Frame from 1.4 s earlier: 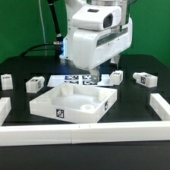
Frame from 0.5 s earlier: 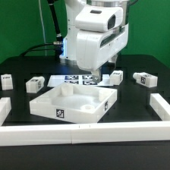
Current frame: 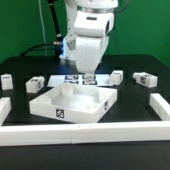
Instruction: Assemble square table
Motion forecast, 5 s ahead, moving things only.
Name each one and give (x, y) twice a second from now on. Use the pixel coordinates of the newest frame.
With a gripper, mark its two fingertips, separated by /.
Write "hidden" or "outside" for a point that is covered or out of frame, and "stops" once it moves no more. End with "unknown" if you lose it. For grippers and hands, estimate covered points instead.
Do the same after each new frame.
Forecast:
white square tabletop: (75, 102) (75, 102) (75, 102) (73, 103) (72, 104) (85, 105) (95, 107) (104, 109) (118, 110) (127, 112) (127, 112)
gripper: (91, 81)/(96, 71) (85, 86)/(95, 75) (85, 98)/(96, 86) (89, 94)/(92, 90) (90, 92)/(91, 91) (102, 93)/(103, 91) (105, 94)/(105, 92) (108, 94)/(108, 93) (110, 96)/(110, 95) (125, 98)/(125, 97) (125, 100)/(123, 95)

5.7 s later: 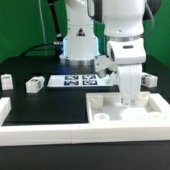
white table leg: (146, 79) (146, 79) (146, 79) (146, 79) (146, 79) (146, 79) (146, 79) (146, 79) (145, 80) (143, 79) (143, 70)
gripper: (126, 104)/(122, 92) (125, 89)/(126, 78) (142, 74)/(151, 67) (152, 74)/(168, 69) (154, 73)/(168, 68) (149, 77)/(165, 72) (143, 78)/(159, 72) (143, 80)/(159, 74) (142, 83)/(155, 78) (145, 82)/(152, 79) (147, 68)/(155, 65)

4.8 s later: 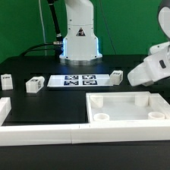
white table leg: (143, 78) (143, 58) (145, 45) (146, 34) (160, 41) (153, 59) (149, 80) (151, 84) (154, 81) (156, 78) (157, 85)
gripper: (145, 81)/(152, 79) (142, 48)/(151, 45) (143, 52)/(152, 49) (145, 24)/(156, 22) (151, 35)/(162, 32) (155, 33)/(168, 32) (140, 68)/(151, 67) (145, 74)/(156, 72) (147, 66)/(159, 64) (149, 67)/(161, 64) (154, 79)/(166, 76)

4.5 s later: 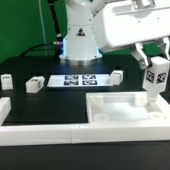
white table leg: (156, 78) (157, 85) (158, 93) (159, 97) stops
gripper: (149, 67)/(161, 64) (154, 79)/(166, 76) (153, 84)/(164, 81) (152, 86)/(164, 82) (146, 88)/outside (145, 88)/outside (149, 81)/outside (153, 79)/outside (147, 83)/outside (146, 83)/outside (150, 96)/outside

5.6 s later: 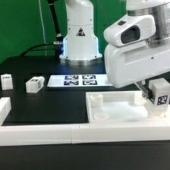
white table leg: (158, 99) (158, 99) (159, 98) (159, 97) (158, 98) (158, 98) (158, 99) (160, 99) (155, 98) (155, 97) (158, 99)
gripper: (153, 98)/outside (155, 96)/outside (149, 92)/(164, 91) (161, 91)/outside (155, 90)/outside (147, 93)/outside (146, 98)/outside (153, 97)/outside (149, 98)/(164, 96) (153, 96)/(163, 97) (147, 94)/outside

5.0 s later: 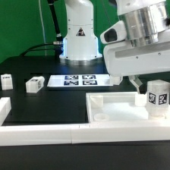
gripper: (147, 94)/outside (143, 95)/outside (147, 98)/outside (151, 96)/(166, 93) (147, 95)/(162, 95) (156, 93)/(166, 96) (161, 94)/(168, 97) (149, 95)/outside (141, 96)/outside (149, 94)/(164, 94) (150, 93)/(160, 95)

